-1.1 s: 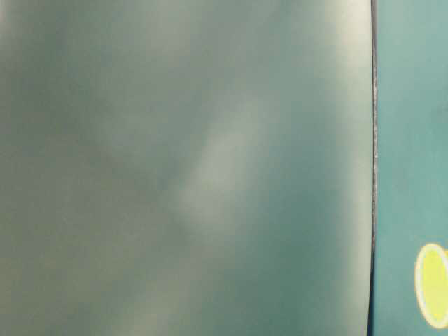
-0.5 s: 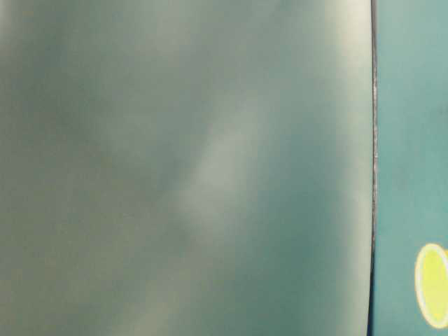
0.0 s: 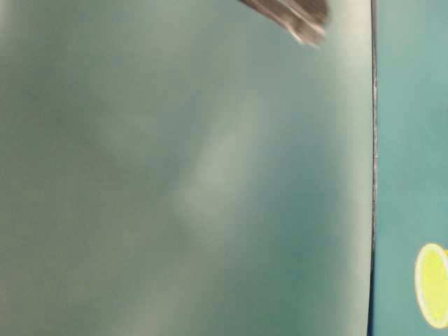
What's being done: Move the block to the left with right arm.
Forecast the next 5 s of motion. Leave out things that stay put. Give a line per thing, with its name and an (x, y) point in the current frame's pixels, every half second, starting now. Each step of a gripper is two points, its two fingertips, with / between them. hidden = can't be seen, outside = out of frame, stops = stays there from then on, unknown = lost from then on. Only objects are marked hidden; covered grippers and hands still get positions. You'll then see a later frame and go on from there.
black robot gripper: (323, 35)/(313, 45) (445, 64)/(441, 78) outside outside outside outside (292, 303)/(287, 295) outside outside outside outside

